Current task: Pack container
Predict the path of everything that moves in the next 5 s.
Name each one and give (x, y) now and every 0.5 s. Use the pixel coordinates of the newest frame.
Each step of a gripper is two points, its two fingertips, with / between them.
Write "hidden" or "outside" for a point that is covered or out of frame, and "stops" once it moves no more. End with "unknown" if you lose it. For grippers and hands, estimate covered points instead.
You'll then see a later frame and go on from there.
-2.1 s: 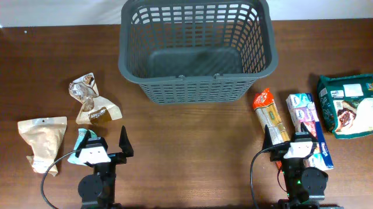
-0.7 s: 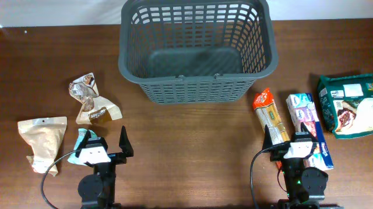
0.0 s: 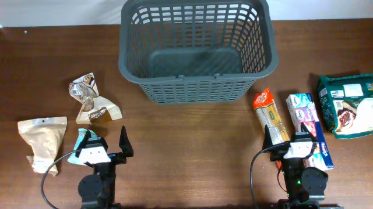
robot's left gripper: (92, 131)/(123, 127) (92, 131)/(123, 127) (97, 128)/(128, 127) (83, 99)/(121, 105) (77, 90)/(117, 94) (77, 109)/(114, 109) (81, 98)/(117, 101) (83, 79)/(117, 82) (83, 75)/(116, 79) (75, 75)/(109, 78) (75, 75)/(109, 78)
robot's right gripper: (268, 126)/(300, 123) (268, 126)/(300, 123) (276, 118)/(309, 117) (277, 125)/(309, 116) (278, 128)/(312, 126) (271, 117)/(302, 116) (264, 116)/(292, 110) (260, 123)/(287, 122) (260, 126)/(286, 124) (259, 134)/(282, 131) (268, 131)/(273, 130)

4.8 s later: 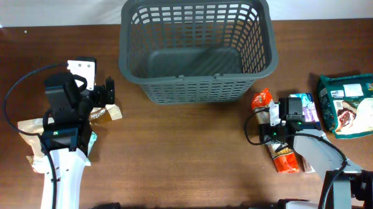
orange spaghetti packet: (275, 131) (272, 127) (307, 61) (347, 29) (280, 38) (213, 46) (211, 62) (210, 78) stops
robot's right gripper: (261, 134)/(280, 132) (269, 128)/(272, 128) (300, 69)/(304, 69) (361, 15)/(366, 16) (228, 2)/(232, 1) (211, 51)/(215, 49) (209, 52)/(235, 37) outside (364, 71)/outside (309, 111)/(333, 114) (296, 142)/(327, 144)

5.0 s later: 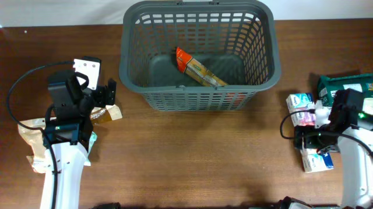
multicoloured tissue multipack: (309, 132) (309, 132) (309, 132) (309, 132) (311, 130) (318, 104) (335, 29) (263, 13) (199, 47) (184, 82) (185, 80)
robot's right gripper: (296, 142)/(327, 144) (292, 144)/(321, 144) (294, 142)/(323, 141) (300, 134)/(327, 136) (303, 135)/(328, 139) (309, 133)/(312, 133) (364, 14)/(369, 14) outside (205, 53)/(216, 47) (206, 27)/(232, 12) (356, 21)/outside

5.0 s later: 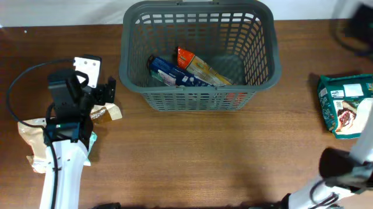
green Nescafe bag: (351, 106) (351, 106) (351, 105) (351, 104) (344, 99) (313, 79) (293, 67) stops
robot's left gripper: (76, 71)/(110, 77) (79, 72)/(112, 78) (79, 73)/(112, 78) (81, 76)/(113, 82) (81, 76)/(113, 82) (80, 74)/(112, 80) (79, 73)/(112, 78) (79, 72)/(112, 78) (83, 75)/(114, 81) stops
robot's right gripper: (356, 21)/outside (338, 97)/outside (318, 120)/(346, 113) (330, 117)/(342, 114) (332, 114)/(333, 114) (357, 27)/(357, 27) outside (326, 27)/(363, 30) (319, 75)/(347, 83) (308, 74)/(333, 79) (305, 80)/(329, 77)

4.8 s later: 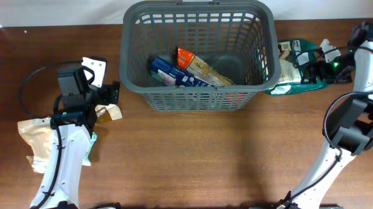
green Nescafe bag: (293, 67) (292, 63) (291, 59) (290, 52) (293, 54) (301, 59) (319, 63) (308, 29) (272, 17) (238, 43) (211, 64)
robot's left gripper: (84, 76)/(115, 82) (84, 76)/(115, 82) (85, 78)/(115, 83) (86, 80)/(116, 86) (86, 81)/(116, 86) (85, 80)/(116, 86) (84, 75)/(114, 80) (83, 73)/(114, 78) (83, 73)/(114, 78) (83, 73)/(114, 78) (35, 57)/(74, 57)
robot's right gripper: (303, 82)/(326, 81) (304, 82)/(327, 78) (298, 77)/(321, 74) (300, 78)/(304, 78) (298, 83)/(298, 83) (317, 62)/(317, 62) (323, 60)/(323, 60) (323, 10)/(323, 10) outside (226, 59)/(255, 39) (289, 6)/outside

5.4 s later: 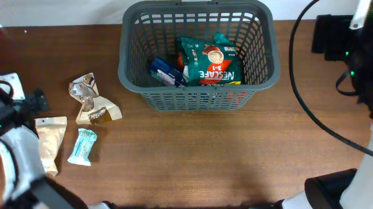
crumpled beige and brown snack pouch: (94, 102) (94, 102) (94, 102) (94, 102) (95, 102) (91, 89) (81, 32) (129, 50) (162, 66) (167, 77) (167, 77)
robot's left gripper: outside/(34, 91) (62, 81)/(89, 75) (80, 82)/(106, 74) (73, 96)/(98, 86) (84, 97)/(100, 89) (87, 84)/(89, 83) outside (184, 35)/(185, 36) (161, 40)/(176, 63) (70, 10)/(97, 16) (42, 93)/(69, 91)
robot's right gripper: (328, 20)/outside (324, 23)/outside (321, 29)/outside (319, 30)/outside (318, 30)/outside (318, 30)/outside (317, 30)/(372, 25) (315, 30)/(370, 25) (312, 30)/(368, 25) (311, 31)/(366, 25) (309, 30)/(363, 25)

